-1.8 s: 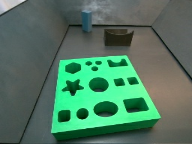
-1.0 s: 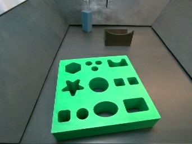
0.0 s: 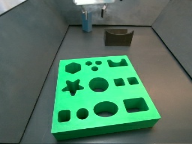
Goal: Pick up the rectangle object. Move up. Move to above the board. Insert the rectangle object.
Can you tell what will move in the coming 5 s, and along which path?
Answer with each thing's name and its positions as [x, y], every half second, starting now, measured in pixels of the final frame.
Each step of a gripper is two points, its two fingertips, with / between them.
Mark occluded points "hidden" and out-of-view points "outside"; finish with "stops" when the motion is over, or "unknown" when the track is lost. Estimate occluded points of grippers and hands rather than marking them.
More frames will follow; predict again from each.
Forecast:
blue rectangular block: [87, 21] [87, 21] [87, 21] [87, 21] [87, 21] [87, 20] [87, 14] [87, 6] [87, 1] hidden hidden
gripper: [102, 18]/[88, 19] [97, 18]/[83, 20] [95, 18]/[82, 20] [91, 20]/[86, 21] [91, 18]/[86, 19] [91, 19]/[86, 20] [92, 11]/[86, 13] [92, 5]/[86, 6] outside outside outside

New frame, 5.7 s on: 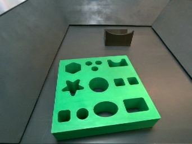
blue rectangular block: hidden hidden [102, 0] [106, 2] [109, 10] [112, 18] [117, 37] [123, 64] [130, 74] [137, 82] [143, 88]
gripper: outside outside outside outside outside [117, 3]/[102, 0] [121, 51]/[108, 42] [123, 69]/[113, 57] [129, 81]/[119, 68] [142, 93]/[132, 79] [144, 92]/[137, 79]

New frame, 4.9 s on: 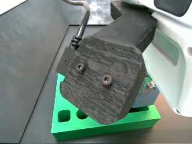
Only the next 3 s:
blue rectangular block: [143, 87] [141, 90] [140, 92] [138, 92] [136, 90] [137, 92] [140, 96]
gripper: [145, 92]/[137, 78] [142, 97]/[134, 83] [142, 98]/[134, 84] [140, 99]/[132, 85] [137, 98]/[130, 84] [136, 98]/[130, 84] [143, 101]/[135, 86]

